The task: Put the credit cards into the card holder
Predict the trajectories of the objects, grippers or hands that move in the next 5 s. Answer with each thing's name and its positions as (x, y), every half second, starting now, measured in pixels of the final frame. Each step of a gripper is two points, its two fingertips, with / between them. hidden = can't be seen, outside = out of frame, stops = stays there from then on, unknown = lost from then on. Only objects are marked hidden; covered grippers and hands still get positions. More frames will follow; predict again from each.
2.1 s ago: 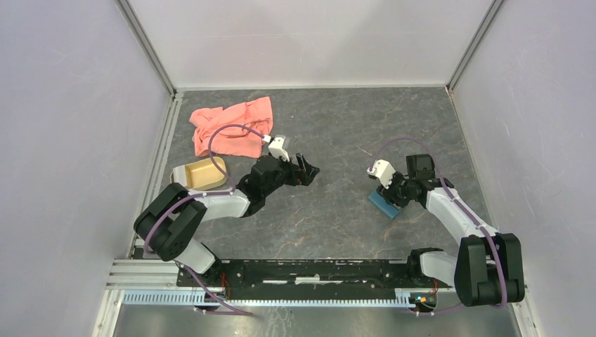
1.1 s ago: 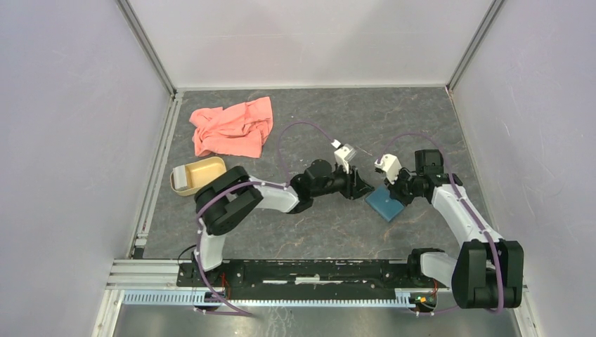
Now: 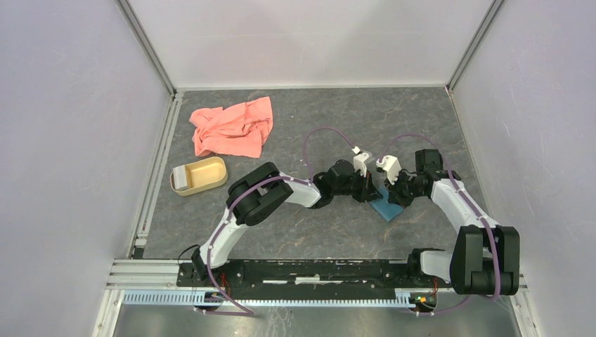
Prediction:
robot's right gripper: (389, 200)/(389, 200) (388, 201)/(388, 201) (387, 202)/(387, 202) (387, 202)/(387, 202) (387, 202)/(387, 202) (386, 203)/(386, 203) (386, 204)/(386, 204) (389, 201)/(389, 201) (391, 197)/(392, 197) (392, 191)/(392, 191) (389, 188)/(395, 178)

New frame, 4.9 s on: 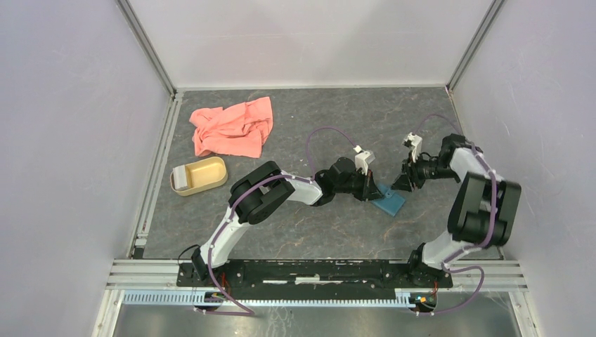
robot's right gripper: (390, 187)/(394, 181) (387, 202)/(390, 187) (387, 196)/(390, 186) (386, 199)/(389, 189) (388, 195)/(389, 192) (390, 191)/(390, 189) (392, 186)/(392, 186) (390, 191)/(390, 191) (387, 195)/(387, 195) stops

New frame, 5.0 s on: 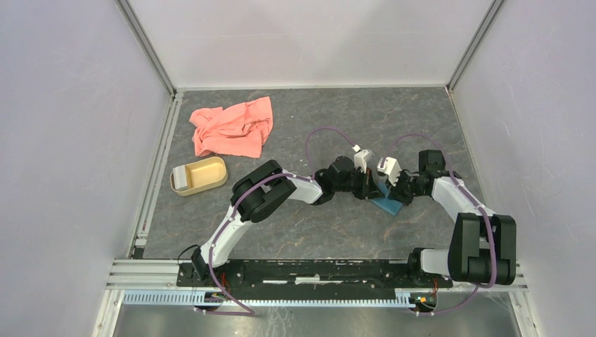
robot's right gripper: (388, 197)/(388, 197) (388, 197)/(388, 197) (387, 195)/(387, 195) (387, 196)/(387, 195) (388, 187)/(391, 184) (385, 186)/(386, 186) (386, 191)/(391, 178) (386, 197)/(387, 184) stops

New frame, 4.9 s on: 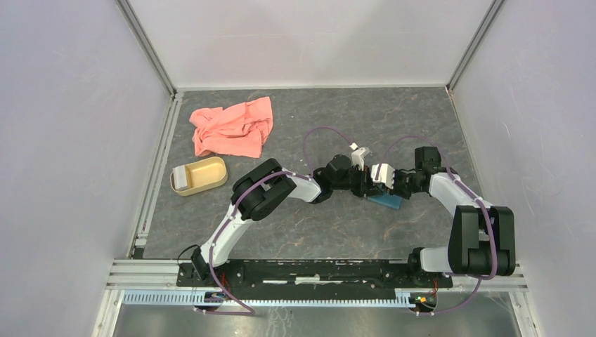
robot's left gripper: (382, 193)/(382, 193) (382, 194)/(382, 194) (382, 194)/(382, 194) (382, 194)/(382, 194) (382, 194)/(382, 194) (382, 193)/(382, 193) (382, 193)/(382, 193) (381, 193)/(381, 193) (366, 172)/(369, 173) (291, 139)/(311, 149) (257, 153)/(279, 161)
robot's right gripper: (387, 191)/(387, 189) (388, 187)/(388, 187) (388, 188)/(388, 188) (387, 190)/(387, 190) (387, 191)/(387, 191) (386, 192)/(386, 192) (385, 194)/(385, 194) (383, 197)/(384, 186) (386, 186)/(395, 161) (402, 150)/(431, 134) (405, 143)/(436, 129)

